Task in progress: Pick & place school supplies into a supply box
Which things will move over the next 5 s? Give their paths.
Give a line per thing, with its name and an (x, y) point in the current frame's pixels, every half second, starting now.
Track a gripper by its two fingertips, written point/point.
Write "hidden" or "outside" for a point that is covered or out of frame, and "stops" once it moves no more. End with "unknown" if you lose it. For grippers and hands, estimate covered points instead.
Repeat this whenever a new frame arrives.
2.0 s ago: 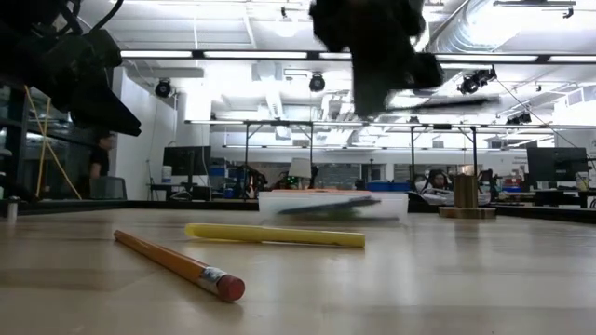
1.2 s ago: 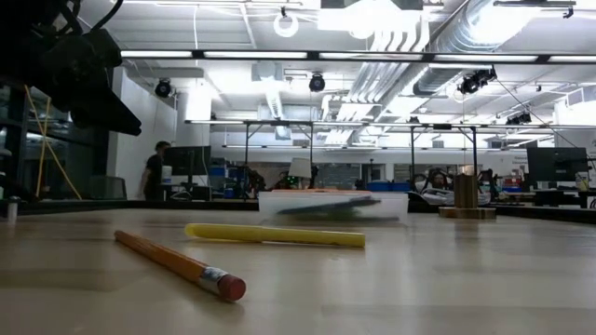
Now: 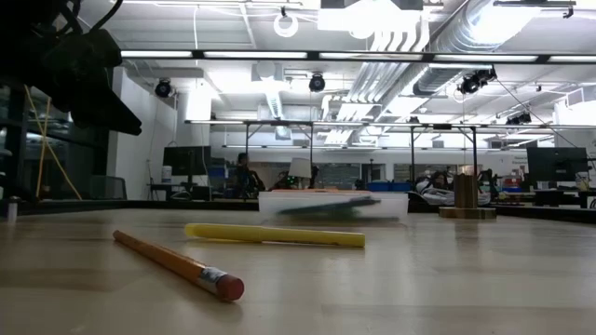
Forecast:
black pen: hidden (294, 47) (312, 128) (319, 163) hidden hidden hidden hidden hidden hidden hidden
robot's left gripper: (141, 132)/(140, 125) (156, 110)/(156, 100) (157, 108)/(158, 97) (156, 110)/(157, 99) (156, 110)/(157, 99) (156, 110)/(157, 99) (156, 110)/(157, 99) (156, 110)/(157, 99) (150, 117)/(149, 106) stops
robot's right gripper: outside (282, 39)/(282, 39) (291, 113)/(291, 113) (303, 175)/(303, 175) (315, 200)/(315, 200) (315, 201)/(315, 200) (322, 199)/(321, 198) (312, 138)/(312, 142) (277, 38)/(274, 53) (275, 6)/(277, 30) (277, 109)/(280, 127)

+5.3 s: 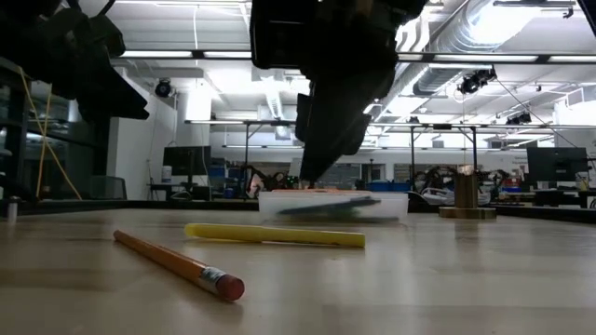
yellow highlighter: (275, 234) (275, 234) (275, 234) (275, 234) (275, 234) (275, 234) (275, 234) (276, 234) (278, 234) (296, 216) (306, 144)
robot's right gripper: (311, 154)/(308, 167) (265, 141)/(266, 160) (253, 123)/(254, 150) (287, 214)/(286, 225) (274, 220)/(273, 226) (269, 226)/(272, 230) (259, 257)/(267, 255) (265, 287)/(273, 281) (275, 281)/(275, 280) (271, 242)/(271, 242) (284, 112)/(284, 112)

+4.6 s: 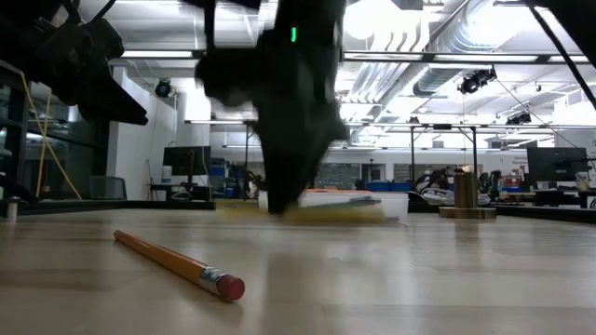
yellow highlighter: (300, 212) (308, 127) (316, 42) hidden hidden hidden hidden hidden hidden hidden hidden
robot's right gripper: (277, 221)/(277, 221) (288, 91)/(288, 91) (301, 21)/(301, 21) outside outside outside outside outside outside outside outside

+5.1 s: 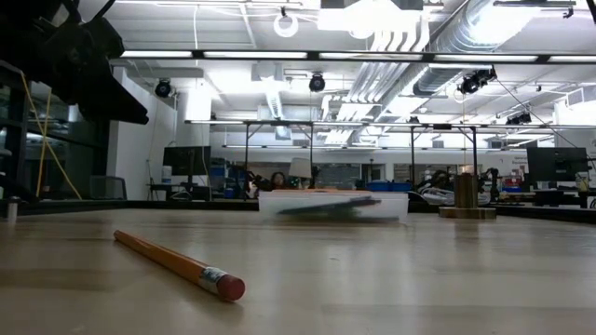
yellow highlighter: hidden (298, 34) (309, 54) (326, 87) (330, 97) (325, 102) (322, 126) (316, 144) (324, 175) hidden hidden
robot's right gripper: outside outside (314, 63)/(315, 63) (323, 90)/(323, 90) (325, 97)/(325, 97) (321, 97)/(321, 97) (316, 123)/(316, 123) (308, 143)/(308, 143) (320, 176)/(320, 177) (320, 200)/(320, 200) (317, 203)/(317, 203)

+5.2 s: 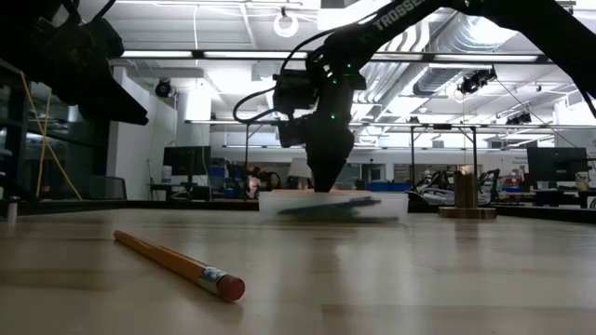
robot's left gripper: (148, 122)/(146, 114) (148, 122)/(146, 114) (148, 121)/(146, 113) (146, 121)/(143, 112) (144, 121)/(140, 110) (159, 94)/(154, 75) (169, 111)/(167, 87) (177, 83)/(180, 54) (140, 65)/(153, 27) (155, 61)/(177, 19) (151, 77)/(184, 39)
robot's right gripper: (318, 203)/(318, 203) (329, 203)/(329, 204) (323, 158)/(324, 161) (322, 95)/(322, 100) (346, 69)/(345, 74) (397, 68)/(397, 74) (430, 64)/(429, 71) (445, 81)/(444, 88) (448, 86)/(447, 92) (464, 85)/(461, 91) (493, 62)/(488, 70)

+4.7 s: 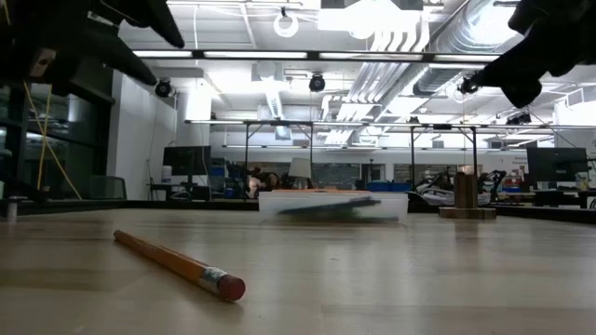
orange pencil with red eraser: (180, 264) (180, 264) (180, 264) (180, 264) (180, 264) (180, 264) (180, 264) (180, 264) (128, 275) (144, 262) (178, 245)
robot's left gripper: (150, 78)/(176, 39) (145, 81)/(181, 46) (157, 68)/(195, 33) (133, 84)/(182, 55) (144, 137)/(198, 124) (105, 180)/(171, 172) (118, 235)/(179, 227) (96, 265)/(159, 259) (119, 267)/(134, 265) (134, 262)/(143, 261) (177, 226)/(184, 224)
robot's right gripper: (479, 76)/(475, 82) (491, 57)/(487, 65) (470, 74)/(466, 81) (472, 98)/(468, 103) (473, 101)/(469, 105) (474, 102)/(470, 105) (474, 102)/(470, 106) (475, 104)/(470, 108) stops

